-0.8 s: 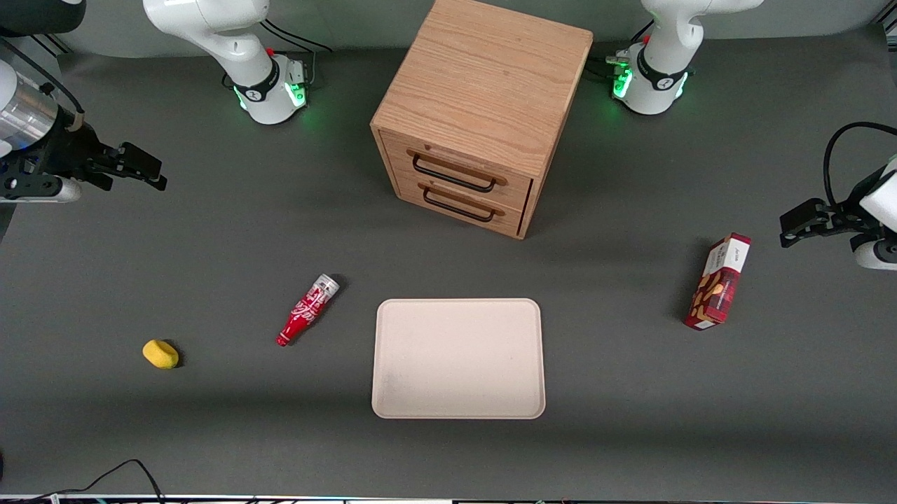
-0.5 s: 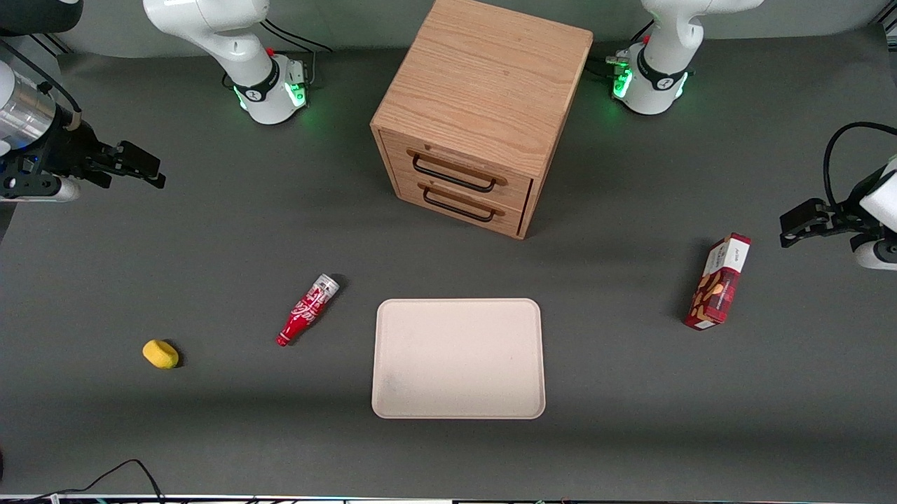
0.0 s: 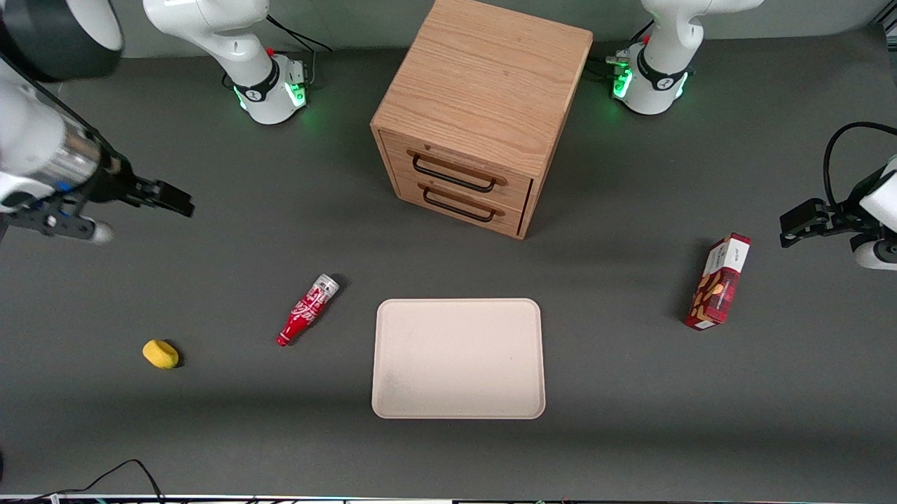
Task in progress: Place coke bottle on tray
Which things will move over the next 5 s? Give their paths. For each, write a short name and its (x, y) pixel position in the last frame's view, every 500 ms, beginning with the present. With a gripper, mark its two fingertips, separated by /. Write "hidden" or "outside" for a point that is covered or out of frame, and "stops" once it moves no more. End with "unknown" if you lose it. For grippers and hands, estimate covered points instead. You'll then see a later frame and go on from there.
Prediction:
red coke bottle: (308, 308) (308, 308) (308, 308) (308, 308) (308, 308) (309, 308) (302, 306) (275, 298) (283, 300) (295, 303) (313, 310)
gripper: (144, 203)/(191, 212) (224, 257)/(265, 277) (267, 296)/(298, 320) (280, 303)/(307, 328) (293, 299)/(321, 322) (301, 299)/(321, 315) (304, 301)/(320, 314) (272, 292)/(290, 306) (222, 250)/(244, 266) (237, 259)/(261, 274) (308, 304)/(333, 312)

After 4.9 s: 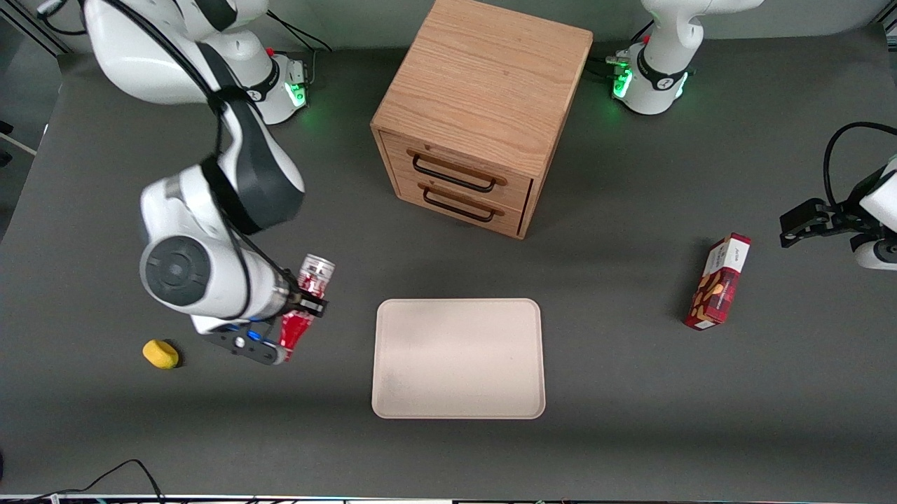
red coke bottle: (304, 305) (340, 322) (375, 340) (390, 348) (393, 352) (397, 354) stops
gripper: (294, 294)/(318, 304) (342, 319)/(366, 322) (371, 336)/(394, 337) (380, 344)/(401, 344) (383, 348)/(404, 348) (375, 349)/(412, 349) (374, 350)/(412, 349) (374, 350)/(412, 349) (370, 343)/(408, 343) (329, 312)/(372, 313) (253, 255)/(297, 257)

